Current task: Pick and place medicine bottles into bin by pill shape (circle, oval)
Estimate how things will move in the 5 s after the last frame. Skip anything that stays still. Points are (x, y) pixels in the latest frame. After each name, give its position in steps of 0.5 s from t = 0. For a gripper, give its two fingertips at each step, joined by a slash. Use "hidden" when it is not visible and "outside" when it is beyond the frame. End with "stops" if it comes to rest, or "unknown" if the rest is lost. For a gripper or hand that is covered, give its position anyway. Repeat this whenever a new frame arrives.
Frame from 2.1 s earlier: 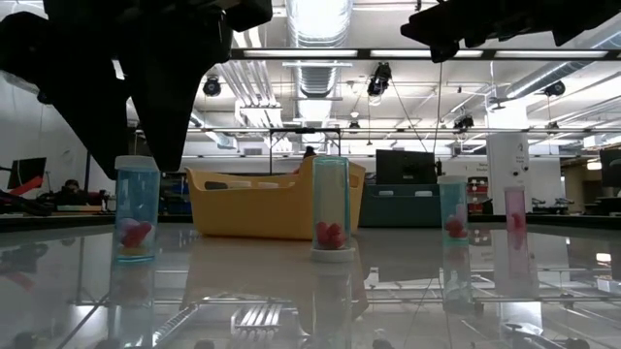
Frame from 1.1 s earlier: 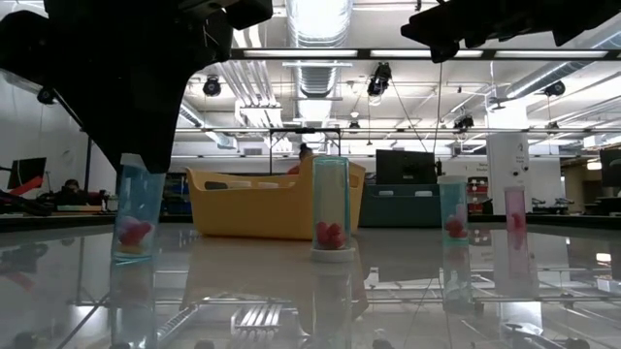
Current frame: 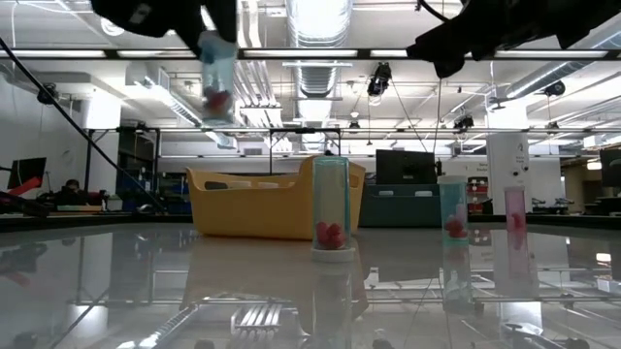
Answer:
blue pill bottle: (218, 79) (289, 101) (299, 149) (285, 183) (279, 196) (278, 202) stops
robot's left gripper: (209, 58)/(223, 44) (279, 83)/(289, 74) (289, 134)/(299, 128) (276, 171)/(286, 166) (272, 176)/(283, 171) (272, 176)/(283, 171) (268, 177)/(286, 169) (291, 123)/(306, 110) (360, 12)/outside outside outside

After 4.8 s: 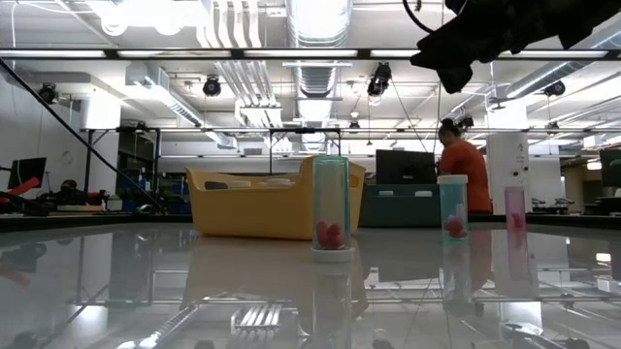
teal bottle with mixed pills: (453, 208) (453, 208) (453, 208) (453, 208) (453, 208) (453, 208) (454, 205) (454, 203) (408, 119) (351, 110) hidden
robot's right gripper: (417, 46)/(410, 59) (432, 1)/(425, 24) (460, 86)/(466, 96) (491, 126)/(497, 132) (504, 134)/(489, 152) (471, 179)/(454, 184) (449, 194)/(439, 195) (448, 194)/(442, 195) (401, 108)/(398, 115) (341, 102)/(345, 108) (312, 161)/(318, 162)

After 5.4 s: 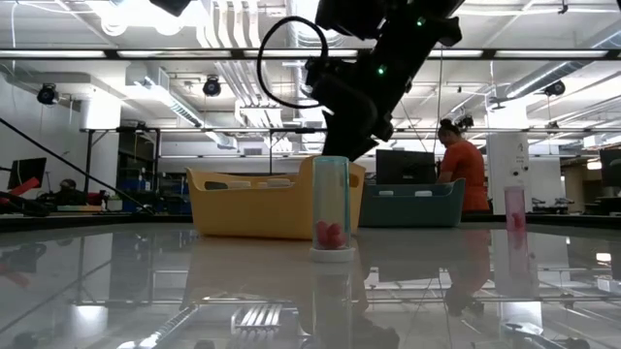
robot's right gripper: (318, 178)/(324, 178) (319, 181)/(326, 181) (316, 170)/(327, 170) (345, 102)/(348, 109) (378, 72)/(377, 85) (388, 76)/(385, 87) (393, 45)/(382, 58) (406, 3)/(394, 15) outside/(438, 0) (475, 13)/(461, 23) outside

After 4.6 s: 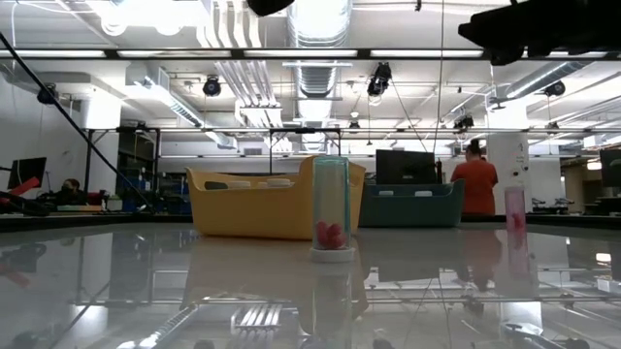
teal bottle with red pills: (332, 209) (332, 209) (332, 209) (332, 209) (332, 209) (332, 209) (332, 209) (330, 199) (354, 116) (420, 5) hidden
robot's left gripper: outside (356, 5)/outside outside (332, 46)/outside (353, 102)/(374, 61) (356, 123)/(373, 102) (339, 176)/(355, 169) (340, 179)/(347, 175) (348, 77)/(351, 71) outside outside
robot's right gripper: (471, 20)/(459, 29) outside outside outside outside outside outside outside outside outside outside

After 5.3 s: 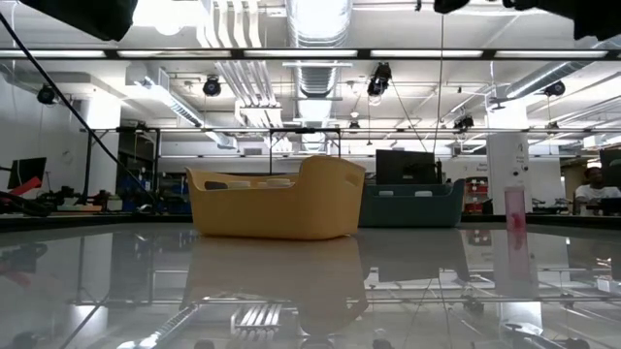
teal bottle with red pills: hidden hidden hidden hidden hidden hidden hidden (371, 4) (353, 29) (323, 71) (315, 127)
robot's right gripper: outside outside outside outside outside outside outside outside (366, 31)/(363, 36) (327, 68)/(325, 72) (323, 122)/(320, 125)

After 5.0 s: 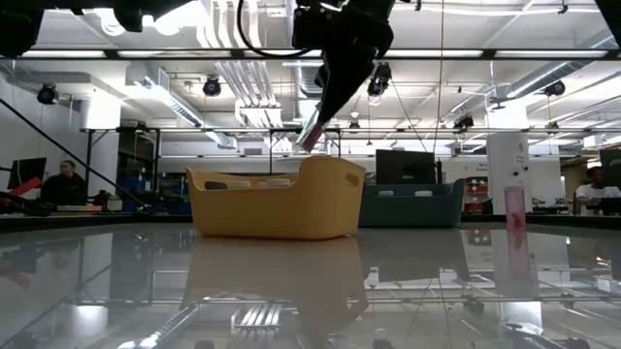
teal bottle with red pills: (315, 127) (329, 133) (337, 133) (332, 133) (323, 132) hidden hidden hidden hidden hidden hidden
robot's right gripper: (323, 122)/(320, 125) (337, 124)/(335, 128) (347, 123)/(345, 128) (344, 126)/(342, 131) (328, 129)/(327, 134) (335, 169)/(333, 171) (326, 168)/(325, 171) (337, 136)/(333, 144) (364, 68)/(355, 86) (398, 26)/(384, 47) (411, 39)/(402, 60)

